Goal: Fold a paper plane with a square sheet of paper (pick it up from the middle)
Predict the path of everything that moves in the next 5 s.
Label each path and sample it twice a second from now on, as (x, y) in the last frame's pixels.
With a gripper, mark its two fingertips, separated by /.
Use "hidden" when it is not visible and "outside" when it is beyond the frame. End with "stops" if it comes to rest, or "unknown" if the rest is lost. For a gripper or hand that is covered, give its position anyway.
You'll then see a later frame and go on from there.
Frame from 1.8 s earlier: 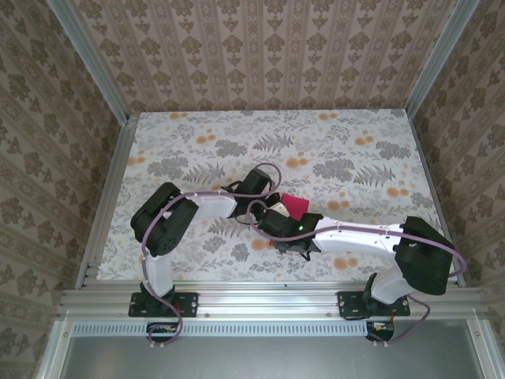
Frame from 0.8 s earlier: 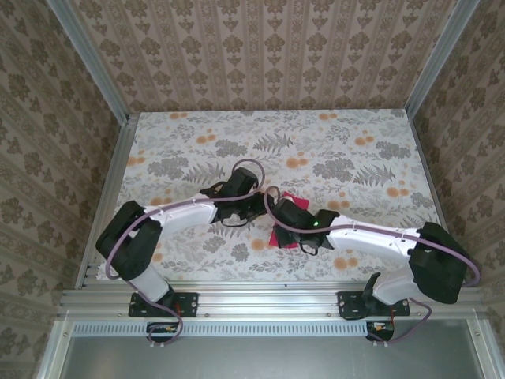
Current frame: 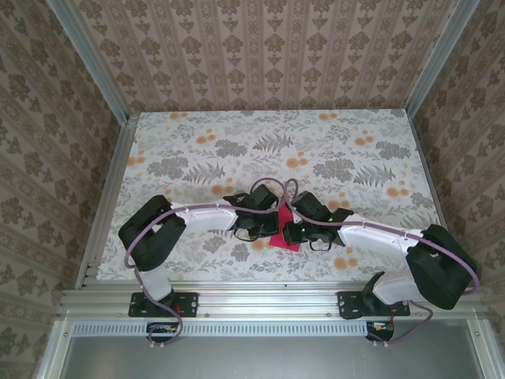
robot's right gripper: (285, 235)/(285, 235) (289, 233)/(289, 233) (293, 232)/(294, 231) (292, 226)/(294, 225) (294, 229)/(296, 229) (296, 227)/(299, 227) (297, 228)/(300, 228) (298, 227)/(301, 227) (298, 227)/(302, 227) (298, 227)/(302, 226) (299, 231)/(302, 231)

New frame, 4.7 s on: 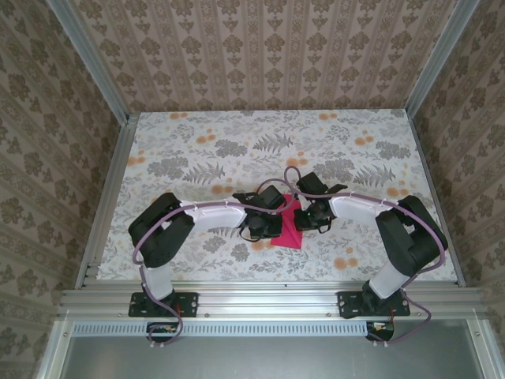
robot's left gripper: (274, 234)/(275, 234) (270, 224)/(270, 224) (276, 230)/(277, 230) (275, 234)/(276, 234) stops
robot's right gripper: (298, 227)/(302, 226) (297, 234)/(300, 234) (296, 229)/(299, 229) (295, 226)/(299, 226) (297, 225)/(300, 225) (295, 227)/(305, 226) (285, 236)/(296, 235) (284, 235)/(292, 235) (285, 231)/(290, 230) stops

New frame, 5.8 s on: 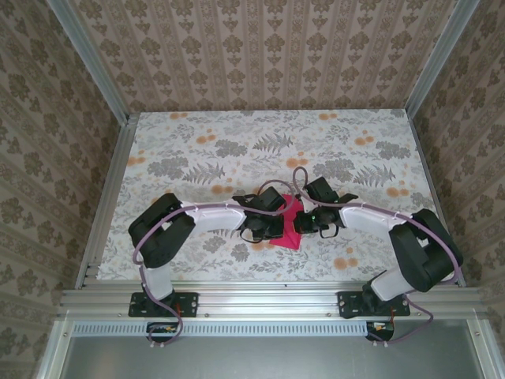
robot's left gripper: (278, 235)/(278, 235) (278, 235)/(278, 235) (278, 236)/(279, 236) (278, 236)/(279, 236) (279, 230)/(279, 230) (285, 218)/(286, 217) (285, 222)/(287, 221) (282, 225)/(283, 225) (280, 218)/(282, 217) (277, 219)/(278, 218) (276, 219)/(277, 219)

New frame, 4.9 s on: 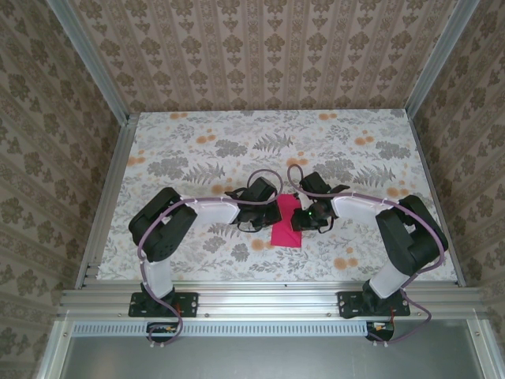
robot's right gripper: (295, 227)/(300, 227) (294, 220)/(301, 220) (284, 230)/(285, 231) (288, 234)/(290, 234) (289, 234)/(290, 234) (288, 234)/(289, 234) (288, 234)/(289, 234) (289, 234)/(292, 234) (294, 238)/(296, 238) (298, 240)/(300, 240) (302, 242)/(304, 242)

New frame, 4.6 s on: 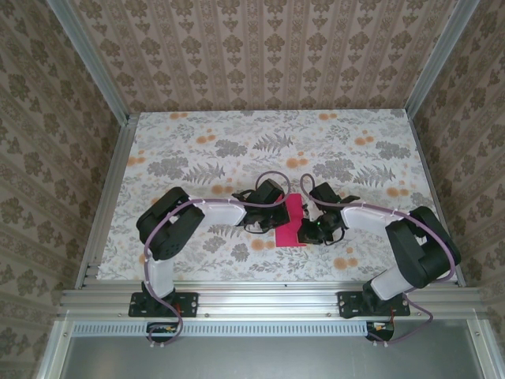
robot's left gripper: (286, 221)/(286, 221) (286, 221)/(286, 221) (286, 221)/(286, 221) (286, 221)/(286, 221) (286, 221)/(286, 221) (283, 221)/(285, 220) (290, 218)/(291, 218) (289, 223)/(290, 222) (280, 216)/(283, 215) (270, 209)/(274, 208) (288, 221)/(290, 220)
robot's right gripper: (299, 242)/(301, 242) (304, 242)/(305, 242) (305, 243)/(306, 244) (315, 242)/(316, 242) (295, 229)/(297, 229) (295, 237)/(297, 238) stops

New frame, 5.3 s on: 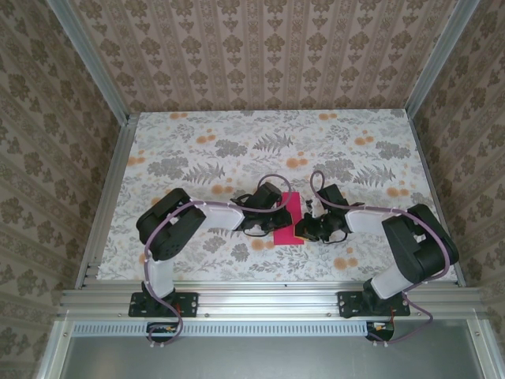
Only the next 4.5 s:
red folded paper: (287, 218) (287, 219) (287, 219) (286, 219) (286, 219) (286, 219) (285, 218) hidden hidden (301, 218)
robot's left gripper: (288, 223)/(289, 222) (287, 223)/(289, 223) (287, 223)/(289, 222) (284, 220)/(287, 219) (280, 224)/(282, 223) (279, 225)/(281, 225) (280, 225)/(281, 225) (276, 220)/(278, 219) (235, 208)/(241, 206) (209, 212)/(217, 207)
robot's right gripper: (294, 235)/(296, 236) (300, 242)/(302, 243) (305, 236)/(312, 238) (297, 228)/(305, 231) (295, 226)/(301, 229) (294, 225)/(299, 227) (292, 223)/(296, 226) (296, 221)/(297, 221) (331, 196)/(332, 196) (300, 215)/(303, 213)

